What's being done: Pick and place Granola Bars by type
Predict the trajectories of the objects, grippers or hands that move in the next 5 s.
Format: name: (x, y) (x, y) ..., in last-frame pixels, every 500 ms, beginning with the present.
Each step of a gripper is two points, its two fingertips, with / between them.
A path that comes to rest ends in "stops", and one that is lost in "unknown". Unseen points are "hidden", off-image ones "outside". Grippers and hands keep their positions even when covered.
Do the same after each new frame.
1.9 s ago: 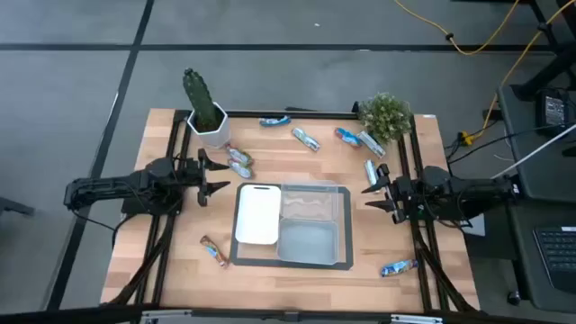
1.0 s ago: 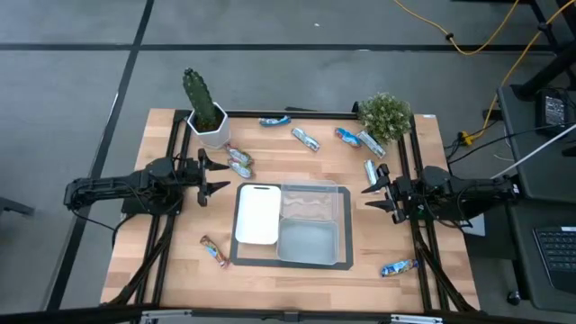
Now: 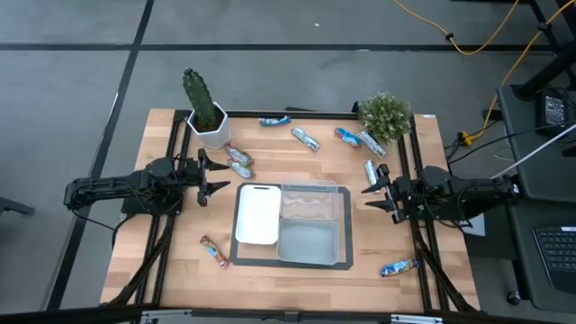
silver granola bar: (372, 176) (372, 176) (372, 176) (372, 176) (372, 176) (372, 176) (372, 176) (368, 183) (350, 153) (357, 163) (310, 157)
robot's left gripper: (230, 169)/(231, 182) (230, 168)/(231, 182) (218, 142)/(223, 153) (212, 137)/(214, 144) (223, 125)/(229, 134) (246, 138)/(250, 148) (245, 134)/(249, 144) stops
robot's right gripper: (365, 203)/(362, 193) (367, 199)/(364, 188) (393, 163)/(389, 154) (388, 148)/(386, 143) (374, 151)/(387, 143) (369, 171)/(386, 167) (363, 179)/(376, 175) (358, 184)/(360, 184) (345, 152)/(345, 151) (354, 166)/(353, 164) (304, 161)/(303, 159)

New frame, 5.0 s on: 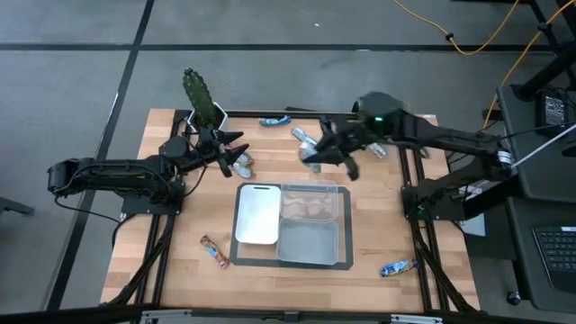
silver granola bar: (310, 157) (311, 176) (307, 185) (303, 194) (301, 200) stops
blue and brown granola bar: (399, 267) (399, 267) (399, 267) (399, 267) (399, 267) (399, 267) hidden hidden hidden hidden (357, 218)
robot's left gripper: (244, 134)/(249, 144) (245, 136)/(250, 147) (246, 139)/(250, 150) (247, 142)/(251, 153) (246, 148)/(250, 159) (246, 148)/(250, 159) (244, 145)/(249, 155) (243, 146)/(250, 154) (245, 148)/(251, 156) (245, 148)/(251, 156) (247, 151)/(253, 161)
robot's right gripper: (304, 161)/(303, 159) (308, 184)/(309, 183) (310, 196)/(312, 192) (354, 225)/(361, 216) (379, 255)/(393, 255) (383, 270)/(395, 264) (397, 284)/(403, 268) (399, 282)/(403, 265) (401, 271)/(401, 271) (374, 249)/(374, 248) (345, 187)/(346, 186)

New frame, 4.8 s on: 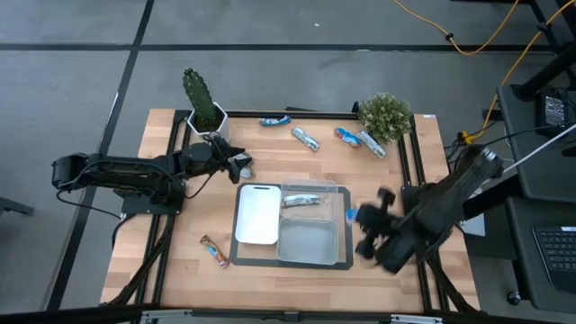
blue and brown granola bar: (362, 217) (351, 220) (339, 223) (325, 234) (310, 242) (303, 244) stops
robot's left gripper: (246, 151)/(252, 159) (247, 151)/(253, 160) (248, 148)/(253, 158) (249, 147)/(254, 158) (251, 150)/(255, 161) (233, 170)/(231, 182) (207, 230)/(202, 241) (205, 232)/(204, 244) (219, 238)/(213, 257) (216, 249)/(214, 257) (200, 231)/(200, 231)
robot's right gripper: (351, 214)/(351, 213) (325, 173)/(325, 172) (307, 206)/(307, 205) (315, 242)/(314, 241) (316, 246)/(316, 237) (324, 219)/(327, 203) (333, 212)/(334, 197) (335, 208)/(336, 193) (335, 213)/(336, 198) stops

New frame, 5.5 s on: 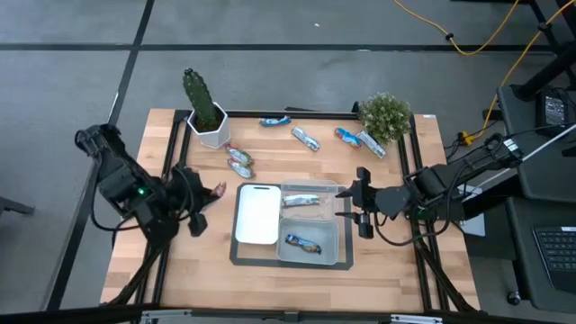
blue and red granola bar: (212, 197) (235, 197) (258, 196) (259, 209) (259, 221) stops
robot's left gripper: (221, 193)/(221, 193) (254, 164)/(254, 164) (265, 198)/(265, 198) (266, 213)/(269, 217) (275, 196)/(283, 207) (278, 161)/(285, 174) (276, 150)/(283, 165) (276, 149)/(283, 164) (276, 148)/(283, 163) (276, 147)/(283, 162) (266, 130)/(276, 145)
robot's right gripper: (335, 212)/(336, 197) (329, 187)/(333, 173) (329, 181)/(333, 167) (331, 181)/(334, 167) (337, 152)/(342, 139) (331, 130)/(340, 115) (339, 144)/(347, 131) (338, 143)/(347, 131) (338, 145)/(346, 134) (341, 146)/(344, 142) (332, 148)/(333, 147)

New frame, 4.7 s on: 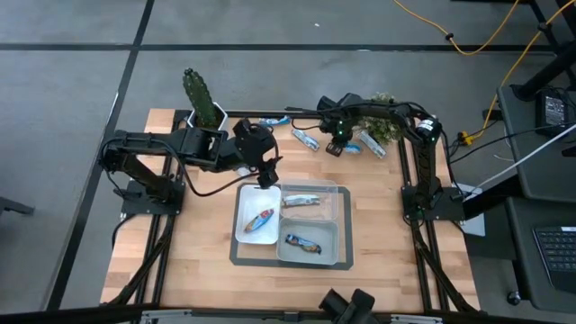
blue and red granola bar: (346, 147) (344, 142) (342, 129) (322, 121) (306, 122) (303, 122) (255, 108) (255, 169) (257, 202) (259, 215) (259, 218)
robot's left gripper: (274, 141)/(282, 156) (256, 124)/(267, 137) (248, 119)/(259, 132) (279, 117)/(288, 134) (299, 120)/(306, 137) (303, 122)/(304, 124) (259, 98)/(260, 100) (254, 170)/(255, 171) (250, 203)/(252, 206) (251, 202)/(257, 211) (262, 170)/(268, 181)
robot's right gripper: (341, 147)/(341, 147) (332, 146)/(332, 145) (341, 135)/(341, 135) (315, 121)/(315, 121) (300, 121)/(300, 121) (300, 124)/(299, 122) (328, 137)/(326, 120) (339, 144)/(340, 129) (329, 148)/(330, 134) (327, 136)/(331, 123) (308, 134)/(313, 121)

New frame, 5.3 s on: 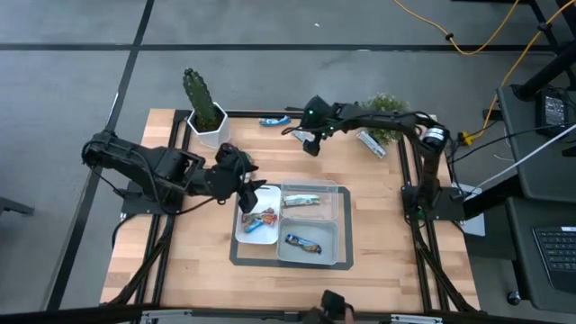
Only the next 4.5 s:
silver granola bar: (306, 140) (305, 139) (304, 139) (304, 138) (322, 133) (371, 150) (370, 171) (326, 186) (313, 191) (306, 193)
robot's left gripper: (259, 168)/(266, 180) (260, 165)/(267, 176) (260, 164)/(266, 176) (259, 163)/(266, 175) (257, 157)/(264, 169) (253, 145)/(262, 157) (252, 144)/(261, 155) (253, 149)/(261, 161) stops
robot's right gripper: (305, 145)/(312, 129) (309, 144)/(318, 131) (312, 147)/(318, 138) (314, 149)/(314, 148) (318, 137)/(318, 137) (378, 159)/(378, 158) (394, 187)/(393, 187) (324, 195)/(324, 194) (314, 190)/(314, 189) (317, 203)/(317, 202)

